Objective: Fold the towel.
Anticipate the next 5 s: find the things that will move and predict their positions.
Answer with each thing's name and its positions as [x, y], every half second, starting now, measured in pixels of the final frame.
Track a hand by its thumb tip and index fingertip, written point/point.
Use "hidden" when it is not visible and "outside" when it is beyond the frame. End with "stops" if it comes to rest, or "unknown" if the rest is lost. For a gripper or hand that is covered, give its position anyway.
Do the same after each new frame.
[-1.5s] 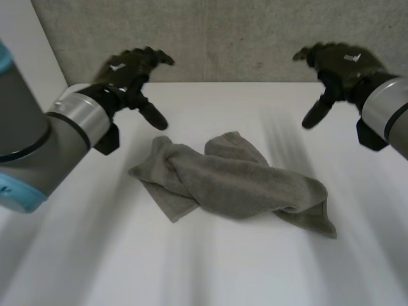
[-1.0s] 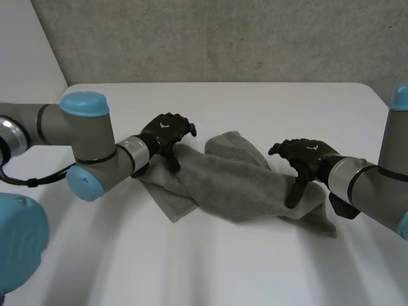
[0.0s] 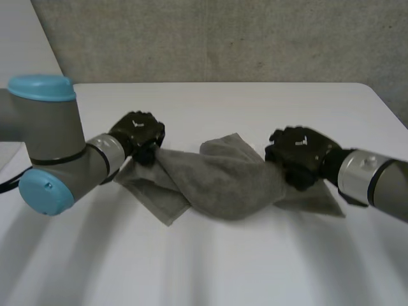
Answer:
gray towel: [225, 180] [219, 178] [212, 176] stops
left hand: [147, 163]/[158, 147] [142, 186]/[158, 153] [138, 208]/[159, 159] [135, 191]/[151, 151] [131, 194]/[142, 168] [120, 203]/[132, 187] [112, 196]/[130, 160] [121, 206]/[137, 169] [118, 200]/[132, 182] [122, 200]/[138, 183] [124, 216]/[145, 189]
right hand: [290, 181]/[268, 161] [308, 204]/[268, 166] [326, 227]/[268, 172] [313, 209]/[260, 165] [308, 201]/[263, 170] [308, 202]/[274, 180] [309, 204]/[282, 182] stops

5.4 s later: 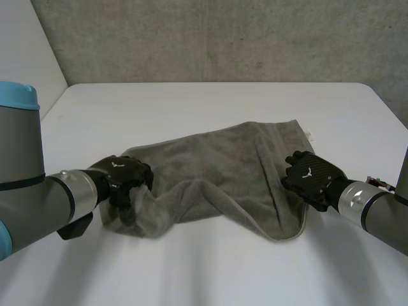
gray towel: [212, 178] [212, 178] [212, 178] [208, 130] [211, 125] [218, 150] [222, 165] [221, 166] [221, 166] [220, 164] [223, 158]
left hand: [129, 222]/[150, 189] [140, 218]/[154, 188] [130, 203]/[136, 191] [102, 112]/[109, 100] [98, 111]/[107, 94] [109, 170]/[123, 145] [120, 205]/[136, 173] [128, 204]/[142, 176] [130, 202]/[141, 182] [127, 199]/[134, 183] [122, 192]/[128, 177]
right hand: [310, 203]/[283, 182] [309, 205]/[282, 184] [307, 206]/[281, 186] [329, 93]/[313, 75] [336, 90]/[317, 71] [331, 161]/[303, 140] [327, 207]/[295, 184] [324, 212]/[297, 177] [322, 210]/[302, 169] [323, 200]/[308, 174] [342, 176]/[331, 164]

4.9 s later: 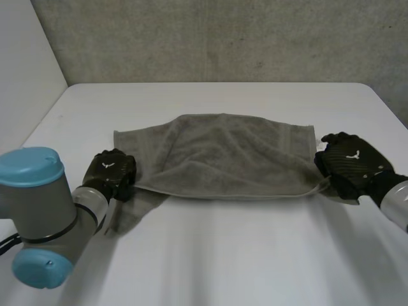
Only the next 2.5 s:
gray towel: [220, 161] [233, 147] [239, 168] stops
left hand: [126, 198]/[132, 184] [104, 170]/[114, 153] [113, 186]/[124, 175] [127, 162]/[137, 151] [140, 143]/[149, 132] [145, 143]/[152, 132]
right hand: [333, 187]/[323, 174] [375, 131]/[367, 122] [395, 125]/[386, 118] [361, 136]/[351, 126] [333, 144]/[323, 132] [331, 142]/[321, 129]

